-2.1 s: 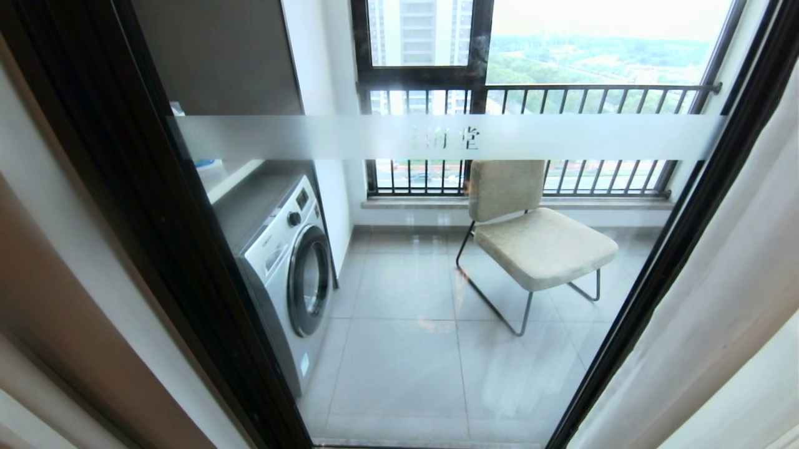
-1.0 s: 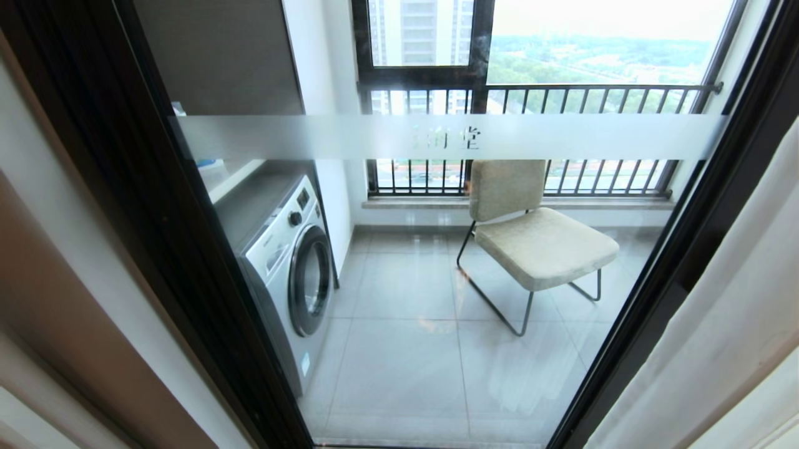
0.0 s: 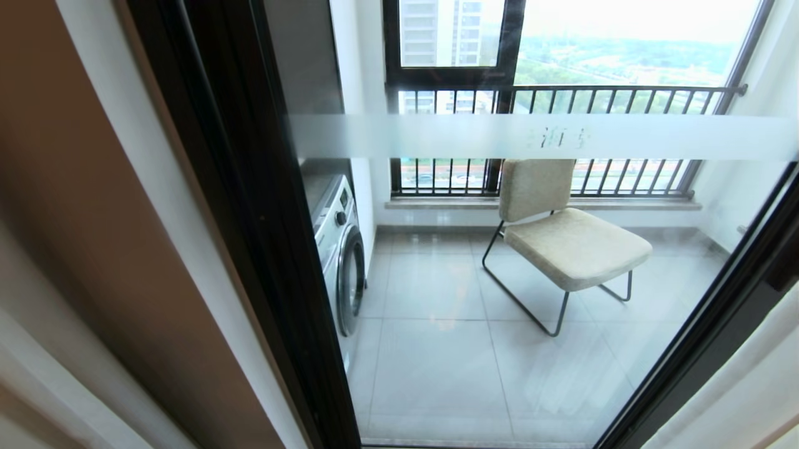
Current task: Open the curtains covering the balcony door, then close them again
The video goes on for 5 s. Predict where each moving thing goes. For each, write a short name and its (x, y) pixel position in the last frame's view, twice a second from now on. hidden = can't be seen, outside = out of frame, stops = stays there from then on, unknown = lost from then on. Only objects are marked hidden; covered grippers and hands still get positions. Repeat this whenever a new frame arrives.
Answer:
white sheer curtain: (62, 364) (66, 357) (69, 352) (69, 352) (69, 352) (69, 352) (69, 352) (69, 352) (69, 350) stops

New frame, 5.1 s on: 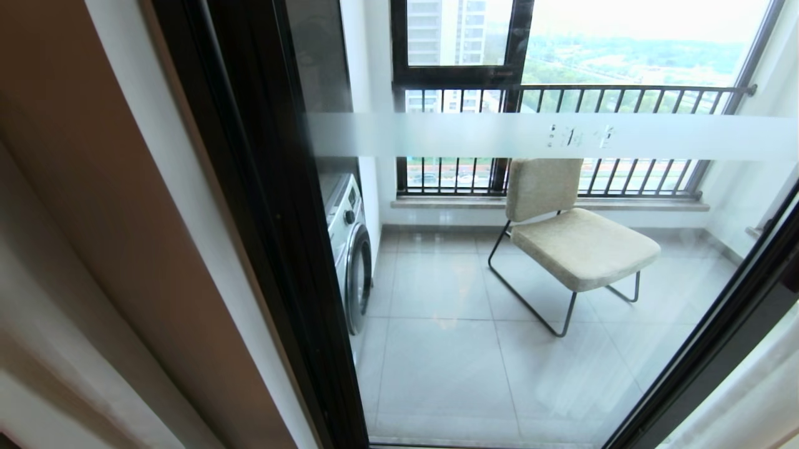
white sheer curtain: (69, 343) (69, 341) (69, 339) (75, 313) (83, 284) (91, 255) (101, 245) (114, 240) (126, 238) stops

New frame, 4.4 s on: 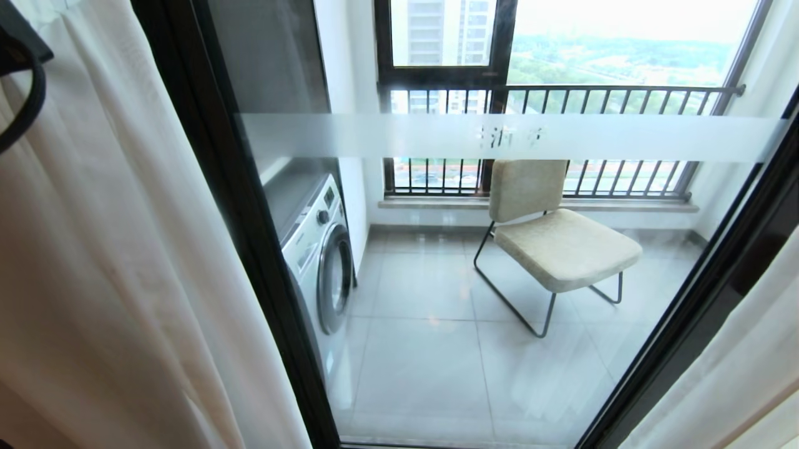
white sheer curtain: (122, 239) (128, 239) (133, 239) (137, 240) (134, 243) (131, 244) (130, 246) (130, 250) stops

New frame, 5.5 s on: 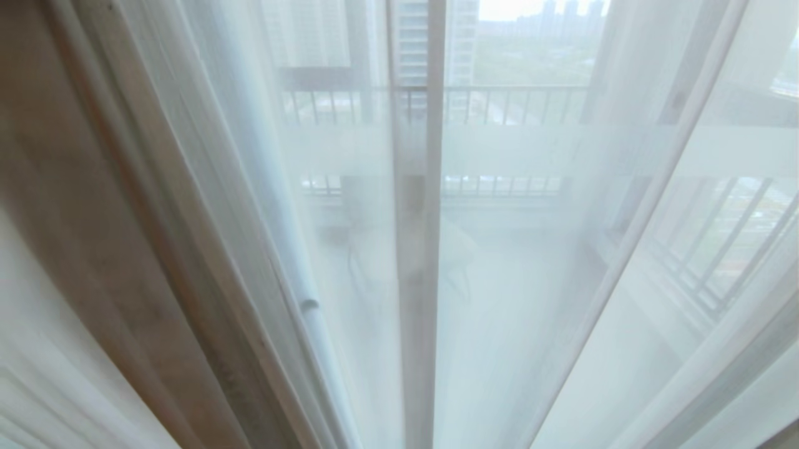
white sheer curtain: (130, 252) (149, 238) (200, 227) (257, 224) (282, 229) (250, 235) (199, 240) (161, 243) (149, 243) (139, 243) (138, 243)

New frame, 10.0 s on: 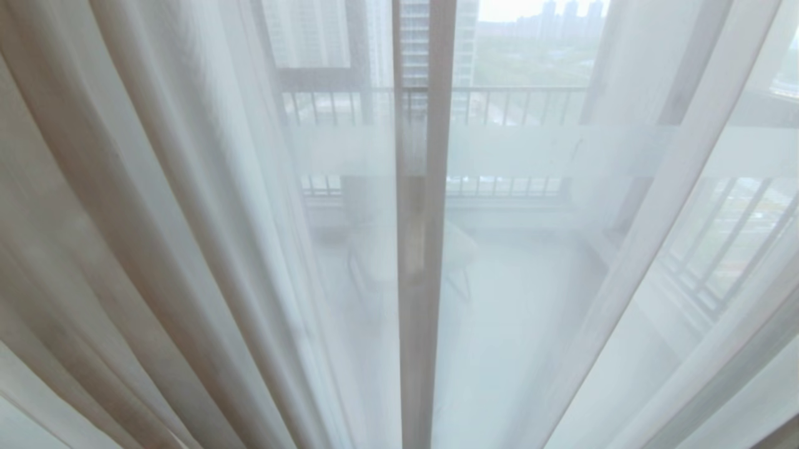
white sheer curtain: (140, 243) (140, 243) (140, 243) (140, 243) (140, 243) (143, 243) (152, 241) (162, 239) (182, 233) (213, 227) (243, 222)

